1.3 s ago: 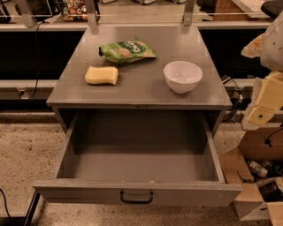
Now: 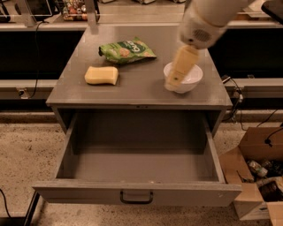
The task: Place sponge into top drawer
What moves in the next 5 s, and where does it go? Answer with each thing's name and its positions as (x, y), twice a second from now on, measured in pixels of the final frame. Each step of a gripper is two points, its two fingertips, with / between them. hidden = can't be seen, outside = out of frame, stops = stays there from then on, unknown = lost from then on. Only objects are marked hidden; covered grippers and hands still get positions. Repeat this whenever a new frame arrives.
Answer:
yellow sponge: (102, 75) (102, 75) (101, 76) (101, 76) (100, 76) (96, 81) (99, 86) (105, 94) (107, 105) (109, 113) (114, 123)
robot gripper with yellow fingers: (170, 87)/(178, 43) (135, 83)/(143, 44) (116, 85)/(124, 49) (105, 89)/(114, 56) (94, 94)/(103, 64) (94, 92)/(99, 73) (98, 95)/(102, 80) (103, 103)/(107, 87) (105, 115)/(109, 99) (106, 123)/(111, 105) (112, 133)/(116, 116)

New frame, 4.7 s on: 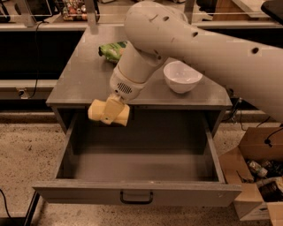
yellow sponge: (109, 113) (117, 128) (125, 143) (127, 148) (130, 156) (129, 156) (129, 156) (127, 158) stops
robot gripper with yellow fingers: (106, 123)/(111, 105) (115, 138)/(119, 121) (125, 154)/(127, 136) (127, 159)/(129, 141) (129, 166)/(132, 149) (128, 167)/(131, 149) (128, 167)/(131, 149) (128, 175)/(135, 137) (129, 177)/(136, 132) (132, 173)/(136, 123) (140, 169)/(142, 110)

